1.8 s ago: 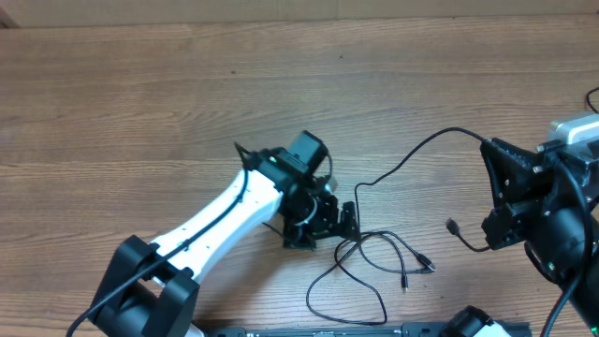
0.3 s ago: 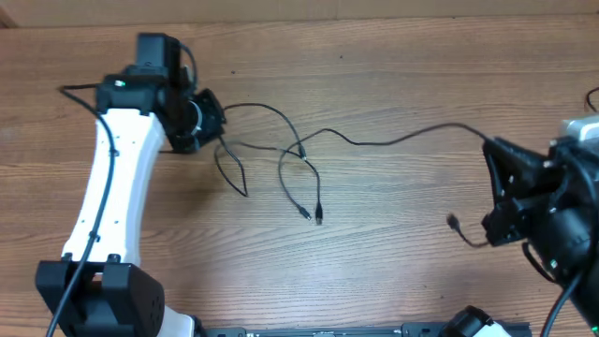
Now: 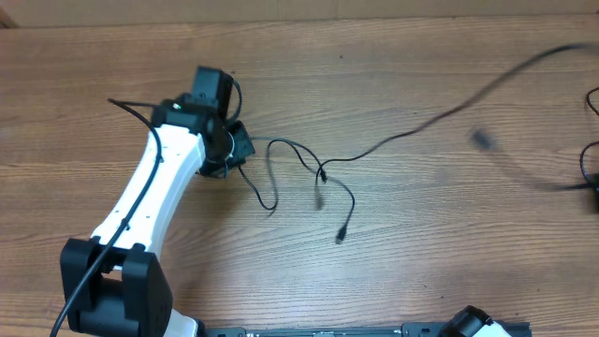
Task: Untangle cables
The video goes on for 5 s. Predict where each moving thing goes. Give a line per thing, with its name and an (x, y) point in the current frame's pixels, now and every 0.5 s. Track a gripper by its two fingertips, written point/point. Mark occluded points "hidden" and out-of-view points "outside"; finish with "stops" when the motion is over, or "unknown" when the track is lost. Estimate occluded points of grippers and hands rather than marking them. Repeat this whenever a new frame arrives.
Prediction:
black USB cable: (459, 126) hidden hidden hidden (443, 64) (490, 96) (484, 71) hidden hidden (482, 73) (482, 73)
robot's left gripper: (237, 159)/(237, 159) (208, 171)/(210, 170) (196, 182)/(232, 155) (197, 182)/(233, 155) (197, 182)/(233, 155) (197, 182)/(233, 155) (197, 182)/(233, 155) (197, 182)/(233, 155) (197, 182)/(234, 156) (182, 192)/(223, 169) (134, 207)/(178, 175)
robot's right gripper: outside outside outside outside outside (508, 20)/(512, 20) (472, 52)/(519, 57) (416, 91)/(467, 100) (368, 140)/(423, 151) (311, 153)/(367, 166) (243, 188)/(288, 172)

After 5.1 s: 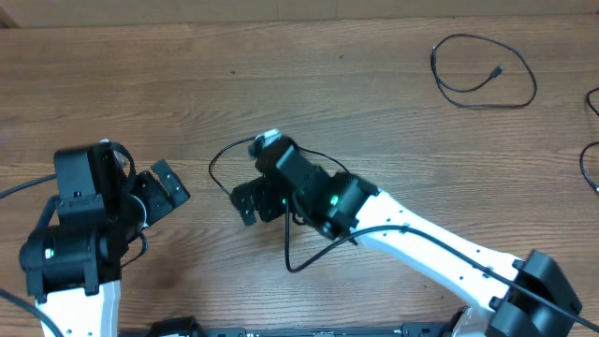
black USB cable: (281, 173) (281, 173) (299, 173) (384, 193) (467, 170) (460, 162) (576, 98) (550, 124) (513, 161) (493, 170) (490, 170)
robot's right gripper: (236, 196)/(278, 176) (229, 211)/(260, 185) (266, 203)/(266, 203) (387, 111)/(387, 111) (554, 119)/(554, 119) (527, 112)/(527, 112) outside outside (590, 94)/(591, 94) (536, 140)/(571, 150) (521, 145)/(574, 163)

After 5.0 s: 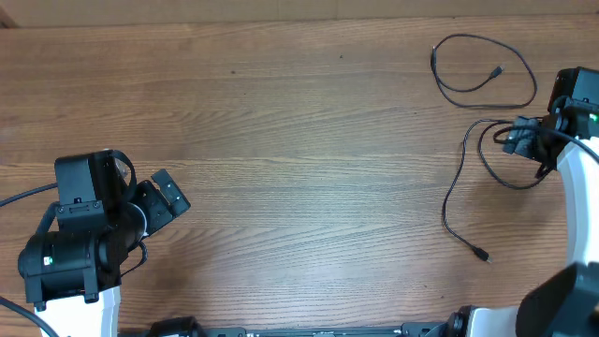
robot's right gripper: (520, 144)/(573, 162) (498, 137)/(560, 154) (494, 173)/(558, 188) (477, 174)/(540, 183) (485, 189)/(551, 197) (502, 228)/(573, 235) (545, 266)/outside (541, 290)/outside (502, 213)/(572, 213) (460, 181)/(517, 182) (450, 179)/(503, 180)

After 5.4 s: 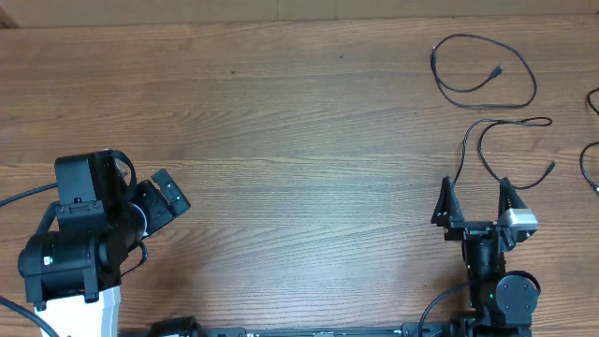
robot's left gripper: (131, 221)/(177, 188) (131, 221)/(177, 188) (131, 221)/(177, 188) (131, 221)/(177, 188) (131, 221)/(177, 188) (131, 221)/(177, 188) (128, 224)/(174, 192) (115, 257)/(167, 230) (121, 293)/(175, 280) (113, 303)/(166, 289) (127, 231)/(177, 218)

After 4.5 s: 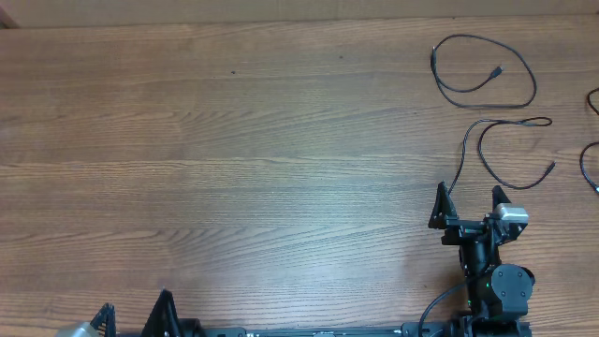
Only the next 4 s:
robot's left gripper: (113, 303)/(166, 289) (127, 231)/(177, 218) (158, 194)/(205, 190) (167, 195)/(217, 198) stops

